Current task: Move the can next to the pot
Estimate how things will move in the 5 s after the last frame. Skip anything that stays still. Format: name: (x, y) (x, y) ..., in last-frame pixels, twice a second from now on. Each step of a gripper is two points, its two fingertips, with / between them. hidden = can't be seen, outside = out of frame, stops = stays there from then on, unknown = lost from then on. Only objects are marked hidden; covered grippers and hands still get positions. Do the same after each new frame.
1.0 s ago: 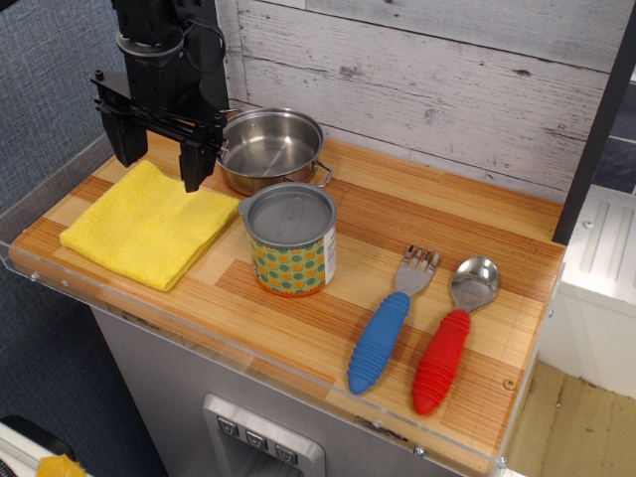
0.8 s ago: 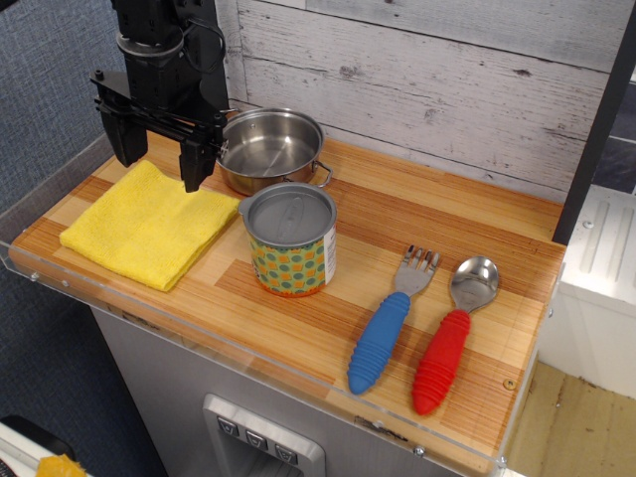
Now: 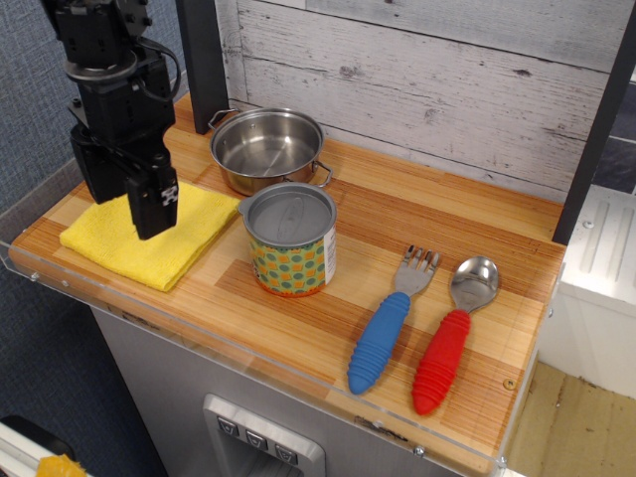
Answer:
patterned can with gray lid: (290, 240) (290, 240) (290, 240) (312, 234) (341, 218) (362, 202) (387, 188) (409, 181) (416, 179) stops
black robot gripper: (106, 201)/(152, 236) (149, 218)/(186, 262) (200, 230)/(232, 274) (241, 222)/(273, 266) (271, 207)/(308, 247) (294, 198)/(334, 238) (318, 187)/(363, 226) (332, 179)/(378, 214) (292, 177)/(343, 208) (269, 176)/(323, 205) (256, 176)/(312, 205)

